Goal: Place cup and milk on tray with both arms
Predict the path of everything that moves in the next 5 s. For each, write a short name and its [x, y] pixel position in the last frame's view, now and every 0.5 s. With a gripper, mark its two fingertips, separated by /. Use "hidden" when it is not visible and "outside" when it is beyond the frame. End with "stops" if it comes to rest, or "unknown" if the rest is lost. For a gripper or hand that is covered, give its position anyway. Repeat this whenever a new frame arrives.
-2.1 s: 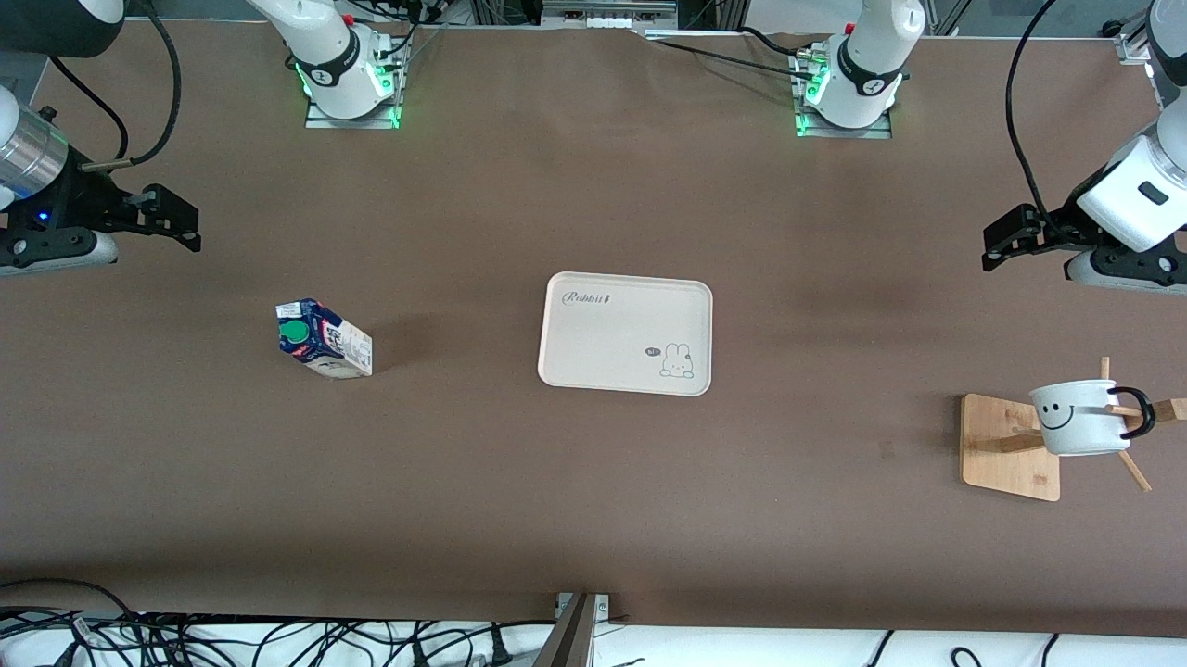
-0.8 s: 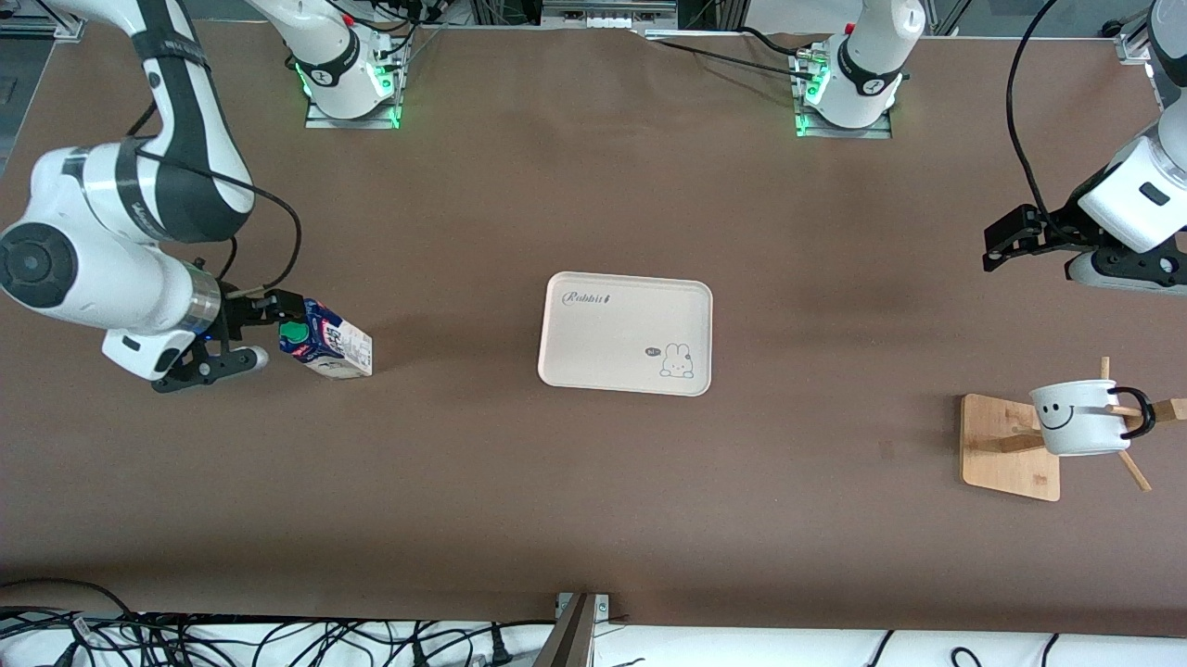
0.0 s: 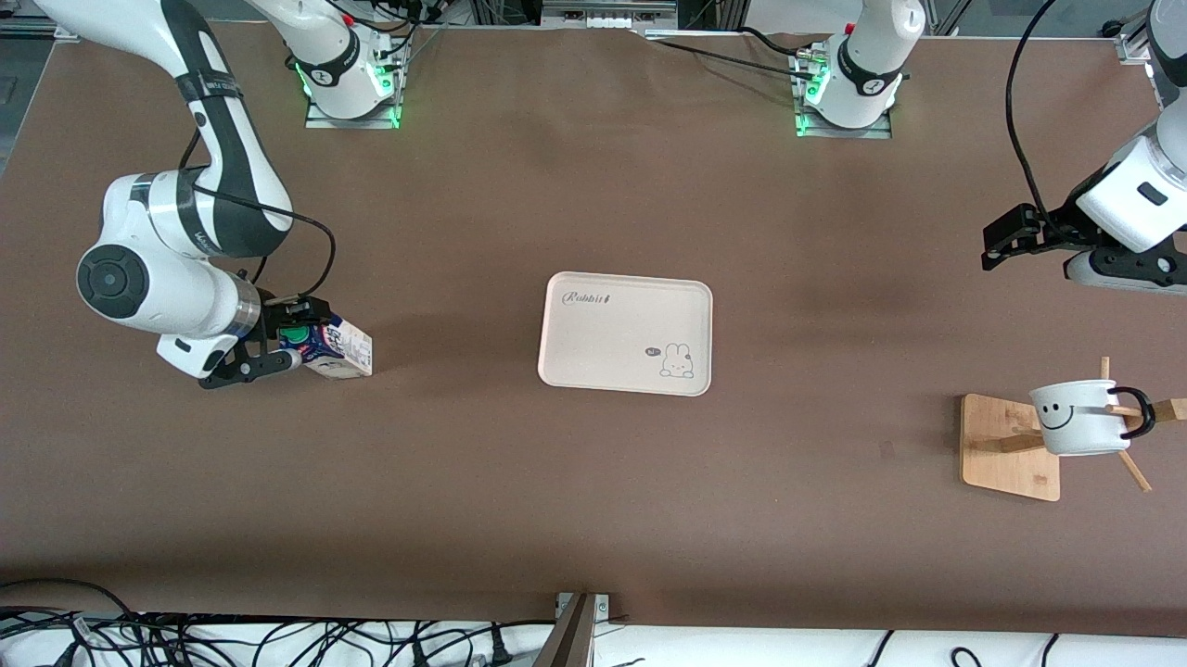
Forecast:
blue and white milk carton: [326, 339] [326, 344] [438, 324] [558, 301] [571, 309] stops
robot's left gripper: [986, 263]/[1061, 271] [985, 261]/[1059, 269] [985, 261]/[1059, 269] [985, 261]/[1060, 269] [985, 261]/[1060, 269] [990, 257]/[1064, 263] [995, 255]/[1066, 254] [993, 277]/[1063, 275] [1026, 318]/[1095, 312] [1042, 345]/[1105, 334] [1039, 370]/[1079, 351]
robot's right gripper: [273, 332]/[321, 320] [298, 328]/[316, 324] [400, 299]/[417, 296] [543, 273]/[561, 272] [563, 290]/[581, 290] [560, 299]/[584, 299] [544, 302]/[599, 301] [457, 297]/[519, 300] [323, 264]/[390, 266] [198, 225]/[265, 220] [160, 220]/[230, 215]

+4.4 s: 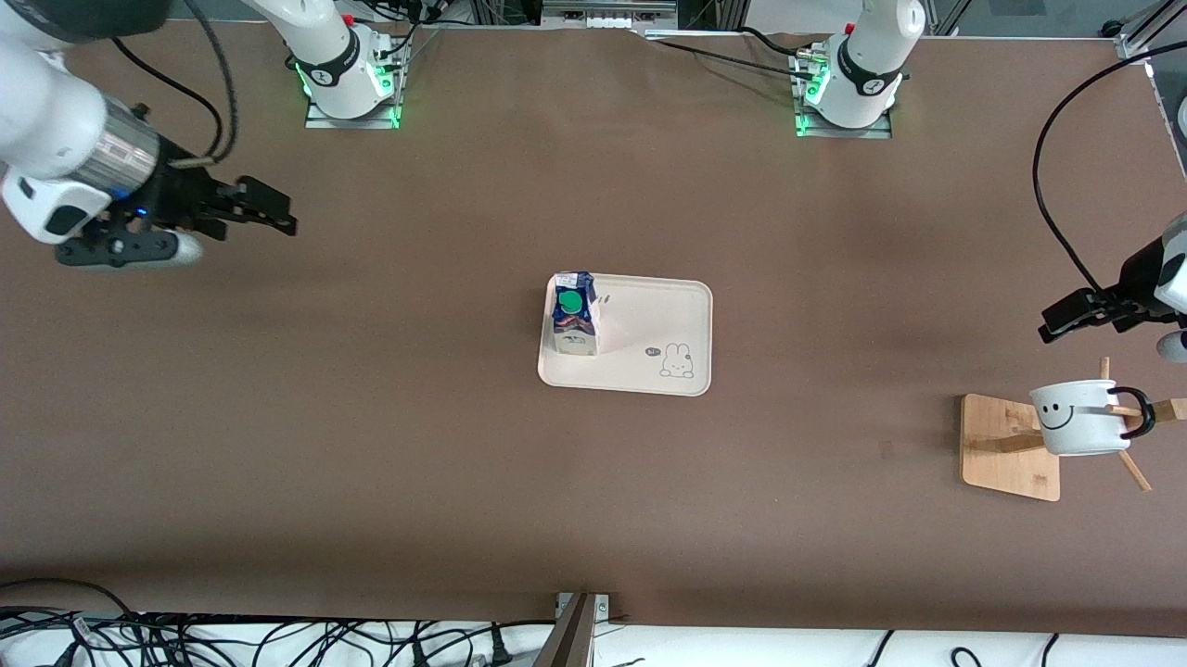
white smiley cup: [1087, 417] [1087, 417] [1087, 417] [1087, 417] [1088, 421] [1093, 429] [1084, 423] [1031, 399] [970, 377] [879, 360] [796, 348]
robot's left gripper: [1044, 337]/[1110, 327] [1030, 364]/[1081, 349] [1055, 380]/[1079, 357] [1047, 400]/[1070, 376] [1049, 414]/[1063, 402] [1053, 412]/[1055, 410] [1045, 404]/[1048, 402] [986, 371]/[989, 370] [945, 336]/[950, 336] [845, 323]/[851, 323] [750, 318]/[755, 318]
robot's right gripper: [223, 232]/[288, 228] [162, 220]/[232, 215] [145, 222]/[218, 218] [136, 224]/[210, 221] [131, 223]/[206, 221] [130, 224]/[205, 221] stops

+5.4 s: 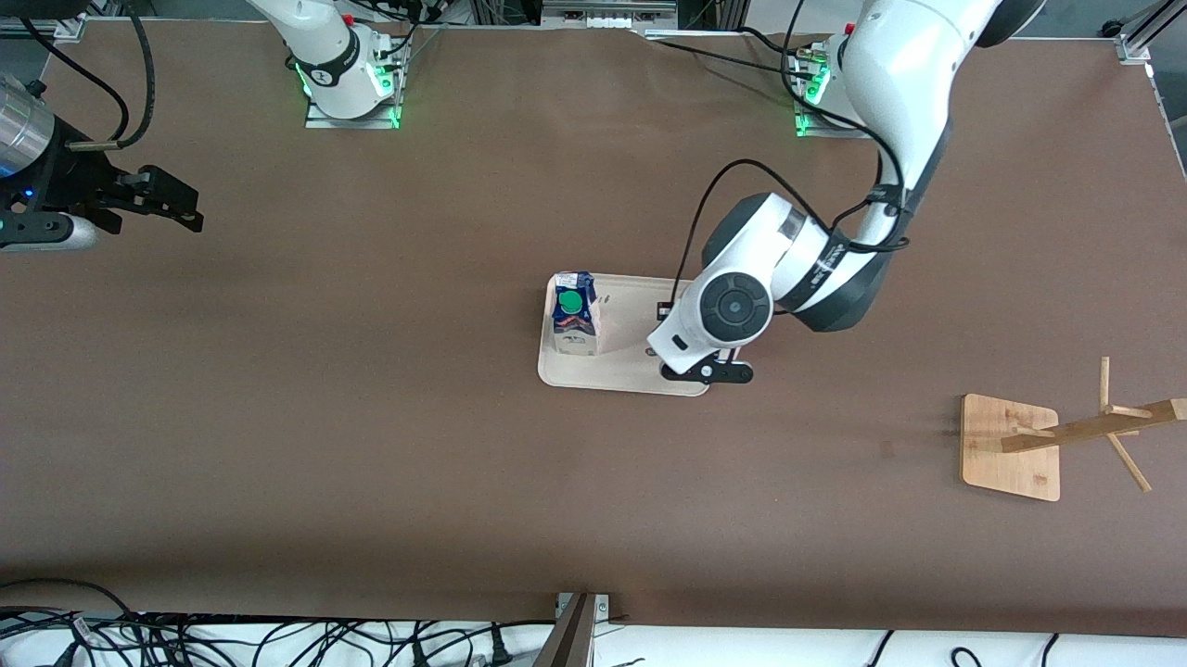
robot's left gripper: [690, 312]/[695, 312] [653, 304]/[657, 304] [640, 299]/[646, 299] [629, 309]/[663, 305] [667, 306]/[722, 299] [797, 307]/[864, 300] [927, 268]/[1004, 276] [975, 241]/[1051, 245] stops

